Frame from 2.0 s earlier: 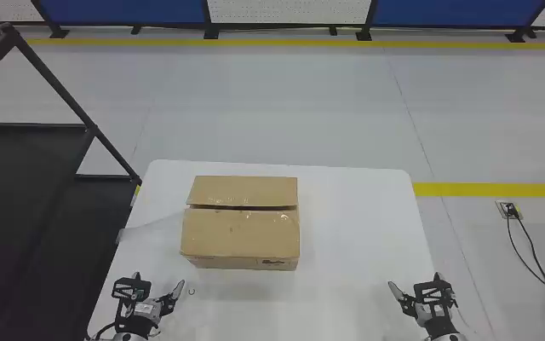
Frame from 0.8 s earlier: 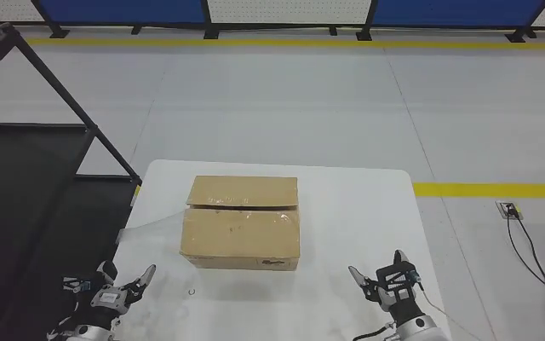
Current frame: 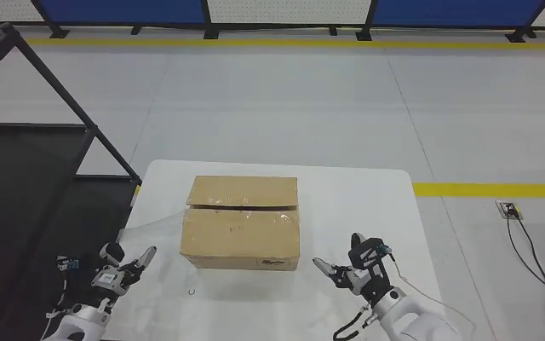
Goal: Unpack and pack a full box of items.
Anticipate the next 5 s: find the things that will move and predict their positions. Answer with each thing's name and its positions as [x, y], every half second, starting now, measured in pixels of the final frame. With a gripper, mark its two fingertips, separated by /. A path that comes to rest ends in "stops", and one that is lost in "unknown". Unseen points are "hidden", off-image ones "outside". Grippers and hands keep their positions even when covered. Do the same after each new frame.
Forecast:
brown cardboard box: [242, 223] [242, 223] [242, 223] [242, 223] [242, 223] [241, 226] [240, 233] stops
robot's left gripper: [112, 246]/[156, 249] [114, 238]/[152, 242] [137, 225]/[169, 227] [137, 223]/[163, 224] [135, 220]/[158, 221] [145, 222]/[161, 229] [152, 229]/[167, 238] [175, 248]/[191, 266] [180, 262]/[195, 283] [183, 264]/[201, 285] [183, 264]/[201, 284]
robot's right gripper: [312, 263]/[356, 236] [301, 252]/[338, 226] [292, 228]/[319, 213] [286, 221]/[301, 211] [295, 242]/[297, 220] [296, 291]/[297, 250] [295, 297]/[296, 257] [283, 298]/[289, 264] [280, 300]/[285, 266] [276, 251]/[279, 241] [273, 216]/[279, 227]

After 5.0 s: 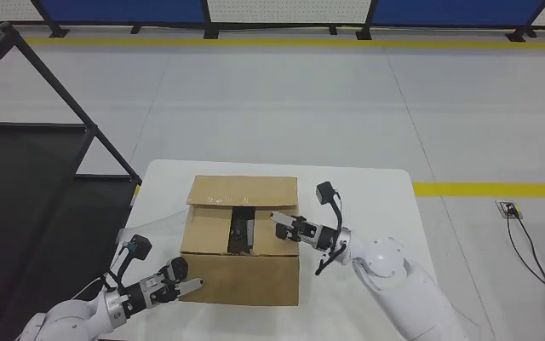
robot's left gripper: [183, 264]/[201, 284] [183, 264]/[201, 284] [183, 264]/[201, 284] [183, 264]/[201, 284] [183, 264]/[201, 284] [183, 264]/[201, 284] [183, 264]/[202, 284] [160, 249]/[178, 256] [177, 243]/[197, 248] [176, 243]/[195, 248] [169, 242]/[186, 244]
robot's right gripper: [273, 216]/[279, 227] [269, 184]/[278, 204] [268, 162]/[276, 183] [267, 140]/[270, 171] [271, 127]/[282, 161] [265, 138]/[282, 171] [268, 126]/[281, 158] [269, 126]/[284, 159] [270, 125]/[286, 156] [269, 126]/[286, 158] [261, 135]/[279, 165]

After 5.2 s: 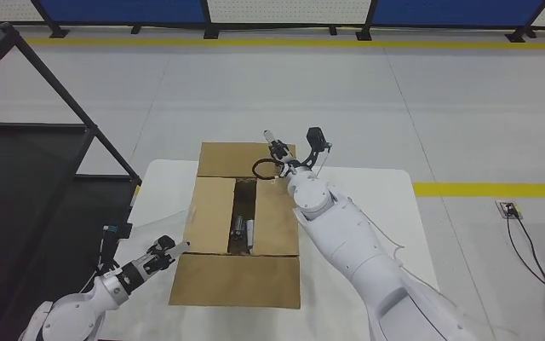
robot's left gripper: [170, 242]/[188, 244] [166, 244]/[182, 246] [166, 242]/[183, 243] [178, 241]/[196, 243] [184, 243]/[201, 247] [163, 237]/[178, 239] [137, 240]/[149, 240] [143, 244]/[156, 246] [148, 243]/[162, 246] [157, 245]/[171, 252] [156, 243]/[172, 250]
robot's right gripper: [265, 131]/[284, 160] [263, 138]/[287, 166] [257, 148]/[285, 172] [255, 134]/[274, 159] [238, 164]/[261, 177] [238, 169]/[263, 180] [230, 192]/[256, 204] [218, 199]/[245, 211] [218, 204]/[246, 219] [212, 198]/[235, 213] [204, 184]/[224, 198]

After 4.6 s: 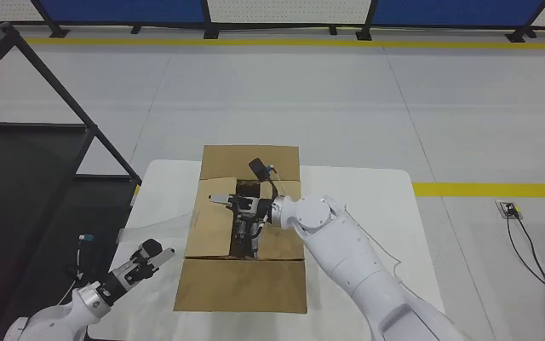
robot's left gripper: [157, 245]/[172, 252] [156, 243]/[172, 249] [160, 242]/[181, 251] [176, 241]/[203, 257] [168, 234]/[195, 242] [142, 236]/[168, 236] [130, 243]/[157, 238] [128, 254]/[159, 244] [130, 262]/[163, 252] [124, 254]/[154, 247] [119, 248]/[149, 245]
robot's right gripper: [211, 197]/[232, 212] [199, 180]/[220, 195] [194, 182]/[215, 196] [183, 186]/[207, 195] [177, 200]/[201, 201] [193, 190]/[212, 190] [205, 190]/[222, 190] [206, 192]/[223, 192] stops

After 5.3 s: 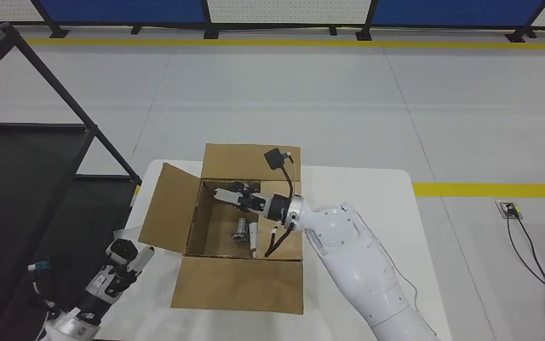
robot's left gripper: [126, 243]/[152, 251] [184, 227]/[206, 240] [203, 222]/[224, 229] [238, 216]/[264, 217] [253, 217]/[280, 214] [262, 215]/[286, 212] [266, 208]/[285, 207] [291, 206]/[312, 211] [314, 213]/[337, 214] [317, 216]/[340, 215] [284, 187]/[300, 186]
robot's right gripper: [216, 195]/[232, 192] [268, 220]/[280, 207] [291, 231]/[300, 218] [302, 249]/[312, 229] [328, 269]/[335, 246] [324, 268]/[333, 244] [315, 266]/[326, 239] [329, 277]/[338, 250] [337, 287]/[340, 257] [328, 258]/[340, 246] [331, 252]/[345, 249]

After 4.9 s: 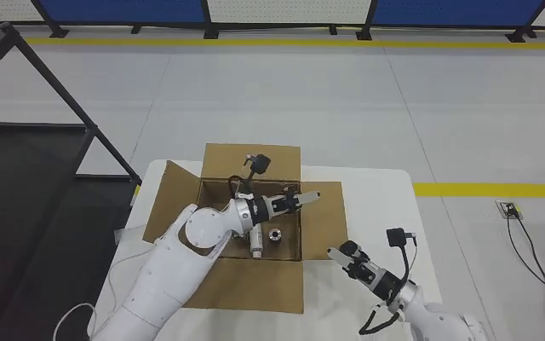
robot's left gripper: [299, 195]/[318, 194] [210, 174]/[209, 171] [205, 177]/[202, 175] [138, 161]/[118, 152] [134, 161]/[113, 152] [132, 163]/[112, 155] [109, 187]/[76, 180] [110, 187]/[77, 180] [113, 194]/[79, 188] [113, 193]/[79, 188] [116, 191]/[84, 186]
robot's right gripper: [328, 253]/[343, 248] [320, 248]/[335, 245] [306, 240]/[325, 238] [306, 237]/[324, 239] [295, 239]/[315, 243] [265, 234]/[296, 222] [220, 220]/[264, 207] [220, 222]/[263, 209] [249, 238]/[289, 213] [253, 242]/[290, 221] [255, 242]/[292, 223]

